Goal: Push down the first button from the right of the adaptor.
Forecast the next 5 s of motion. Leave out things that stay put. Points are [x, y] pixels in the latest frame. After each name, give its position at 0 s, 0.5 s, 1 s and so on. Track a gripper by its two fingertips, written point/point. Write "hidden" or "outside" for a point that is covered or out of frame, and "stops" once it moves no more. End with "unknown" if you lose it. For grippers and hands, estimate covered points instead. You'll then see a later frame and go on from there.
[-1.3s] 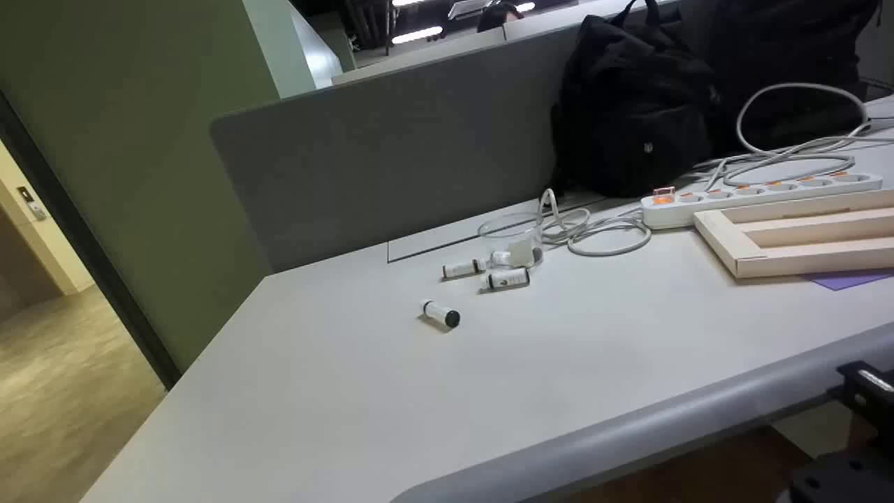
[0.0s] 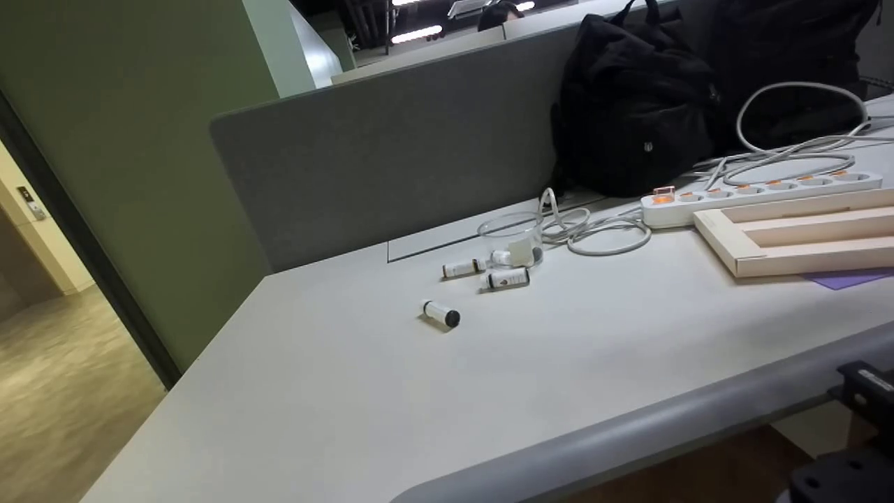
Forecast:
black robot gripper: outside [807, 69]/[865, 61] [813, 105]/[855, 99] [816, 133]/[833, 130] [809, 159]/[816, 158] [822, 167]/[829, 166] [833, 169]/[840, 168] [837, 171]/[844, 170] stops

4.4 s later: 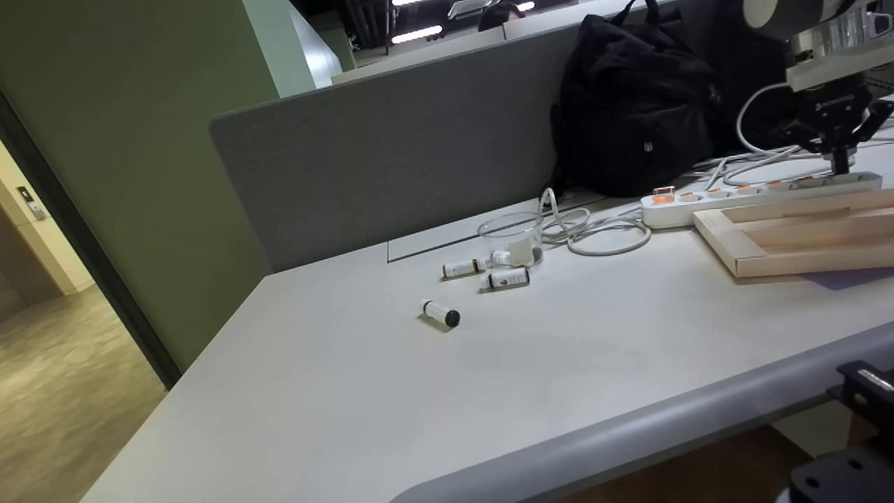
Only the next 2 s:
black robot gripper: [838, 175]/[845, 173] [839, 175]/[846, 175] [844, 175]/[851, 175] [844, 171]/[851, 171] [844, 137]/[851, 137]

